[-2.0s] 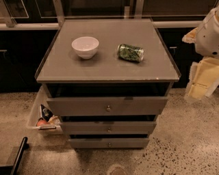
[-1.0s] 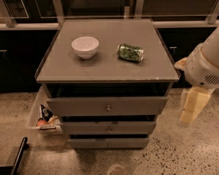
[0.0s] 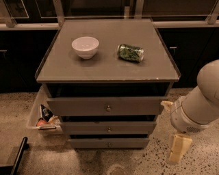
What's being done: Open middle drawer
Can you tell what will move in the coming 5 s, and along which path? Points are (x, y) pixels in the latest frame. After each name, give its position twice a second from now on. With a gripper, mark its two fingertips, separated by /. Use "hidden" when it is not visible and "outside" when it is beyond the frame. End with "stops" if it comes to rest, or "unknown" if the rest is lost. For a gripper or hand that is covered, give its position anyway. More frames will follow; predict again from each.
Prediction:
robot gripper: (161, 103)/(172, 163) (160, 103)/(170, 162) (156, 105)/(165, 158) (153, 106)/(160, 152) (151, 108)/(158, 151) (149, 111)/(156, 152) (147, 113)/(155, 153) (144, 114)/(154, 154) (142, 115)/(152, 154) (140, 116)/(149, 154) (137, 117)/(144, 155)

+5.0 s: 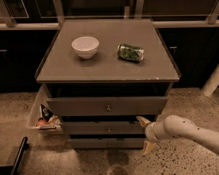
robot gripper: (137, 117)/(144, 155) (134, 117)/(142, 154) (132, 117)/(140, 152) (131, 117)/(136, 151) (129, 116)/(132, 148) (129, 117)/(130, 143) (128, 118)/(128, 138) (128, 120)/(127, 132) (128, 121)/(127, 132) (128, 121)/(127, 132) (127, 123)/(127, 134)

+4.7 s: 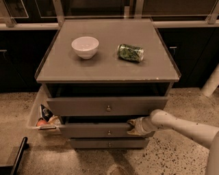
gray middle drawer: (108, 127) (108, 129) (108, 130) (108, 131) (108, 131) (108, 131) (108, 132) stops
robot gripper: (128, 121)/(127, 132) (127, 124)/(127, 135) (127, 125)/(127, 136) (127, 127)/(127, 138) (128, 127)/(127, 139) (128, 127)/(129, 142) (129, 128)/(130, 142) (130, 130)/(130, 142) stops

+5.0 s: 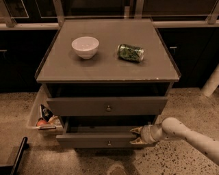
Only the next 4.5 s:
gray middle drawer: (108, 133) (108, 136) (108, 138) (108, 141) (108, 144) stops
robot gripper: (130, 131)/(130, 142) (133, 136)/(135, 155) (136, 141)/(140, 168) (138, 149)/(141, 166) (139, 157)/(141, 165) (139, 157)/(141, 165) (139, 154)/(147, 170) (138, 148)/(153, 174) (136, 138)/(152, 171) (134, 127)/(151, 169)

